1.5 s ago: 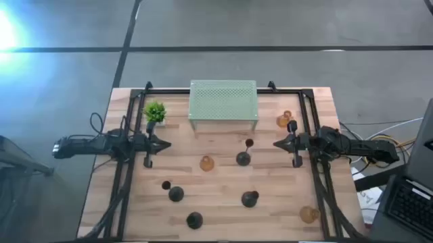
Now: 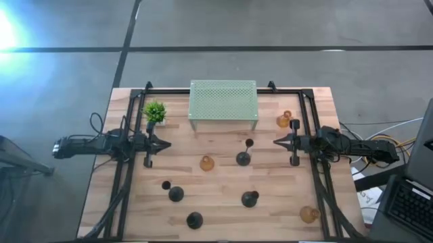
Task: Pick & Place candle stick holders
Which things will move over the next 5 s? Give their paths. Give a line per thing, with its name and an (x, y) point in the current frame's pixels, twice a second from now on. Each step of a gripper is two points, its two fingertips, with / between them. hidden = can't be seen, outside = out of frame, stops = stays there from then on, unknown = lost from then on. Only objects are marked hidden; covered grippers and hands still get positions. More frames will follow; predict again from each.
tall black candlestick holder: (246, 153) (246, 153) (246, 153) (246, 153) (246, 153) (246, 153) (245, 150) (244, 125) (244, 88) (245, 71) (246, 70)
robot's right gripper: (273, 142)/(273, 142) (281, 134)/(281, 134) (273, 142)/(273, 142) (262, 147)/(262, 144) (251, 149)/(250, 144) (244, 153)/(244, 149) (239, 149)/(239, 149) (238, 115)/(238, 115) (240, 67)/(240, 67) (239, 58)/(239, 58) (242, 62)/(242, 62)

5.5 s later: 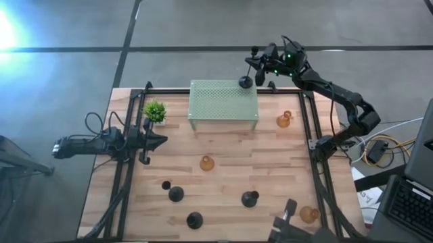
robot's right gripper: (246, 60)/(246, 60) (245, 64)/(245, 64) (244, 63)/(244, 63) (244, 64)/(244, 64) (245, 64)/(245, 64) (244, 65)/(244, 65) (243, 65)/(243, 65) (239, 65)/(239, 65) (240, 66)/(240, 66) (241, 73)/(243, 68) (250, 72)/(253, 66)

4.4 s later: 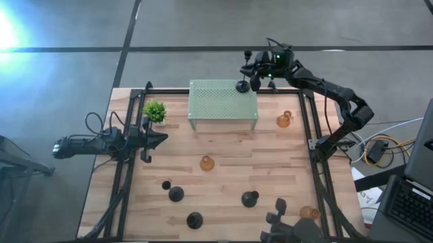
short black candlestick holder: (250, 198) (250, 198) (250, 198) (250, 198) (250, 198) (250, 198) (250, 198) (250, 198) (250, 198) (249, 200) (234, 153)
robot's right gripper: (240, 71)/(242, 68) (247, 72)/(251, 65) (262, 78)/(265, 71) (269, 110)/(269, 104) (268, 151)/(266, 146) (268, 176)/(266, 173) (266, 182)/(265, 179) (255, 196)/(253, 193) (252, 202)/(250, 199) (250, 198)/(250, 198) (233, 150)/(233, 150)

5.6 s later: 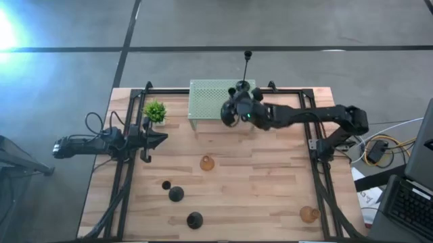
short black candlestick holder: (230, 103) (227, 94) (228, 89) (229, 86) stops
robot's right gripper: (230, 97)/(230, 96) (227, 88)/(227, 88) (230, 83)/(230, 82) (230, 81)/(230, 81) (230, 81)/(230, 81) (229, 81)/(229, 81) (230, 81)/(230, 81) (231, 81)/(231, 80) (229, 83)/(231, 81) (230, 87)/(236, 83) (243, 101)/(248, 96)

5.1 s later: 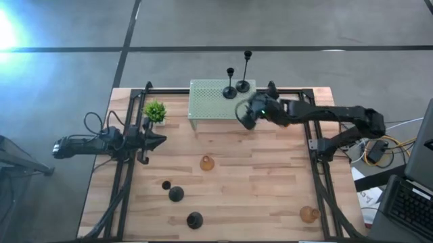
tall black candlestick holder: (173, 191) (173, 191) (173, 191) (173, 191) (173, 191) (173, 191) (173, 191) (173, 191) (178, 156) (183, 122) (188, 87)
robot's left gripper: (168, 139)/(168, 140) (160, 151)/(159, 152) (162, 171)/(162, 171) (155, 186)/(155, 187) (160, 183)/(159, 188) (165, 185)/(163, 192) (171, 183)/(169, 191) (175, 185)/(173, 191) (174, 184)/(173, 185) (176, 122)/(177, 123) (187, 78)/(188, 79)
robot's right gripper: (246, 106)/(251, 101) (261, 121)/(264, 117) (263, 124)/(265, 122) (260, 124)/(262, 122) (260, 123)/(261, 121) (266, 117)/(268, 115) (270, 118)/(273, 115) stops

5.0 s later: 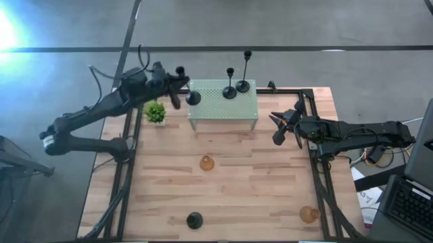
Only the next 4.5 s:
tall black candlestick holder: (188, 87) (192, 81) (196, 74) (199, 70) stops
robot's left gripper: (187, 78)/(188, 79) (201, 64)/(201, 64) (203, 62)/(203, 63) (198, 61)/(198, 61) (197, 60)/(198, 61) (198, 61)/(198, 62) (200, 62)/(201, 64) (197, 63)/(200, 66) (182, 75)/(184, 80) (176, 129)/(173, 135)

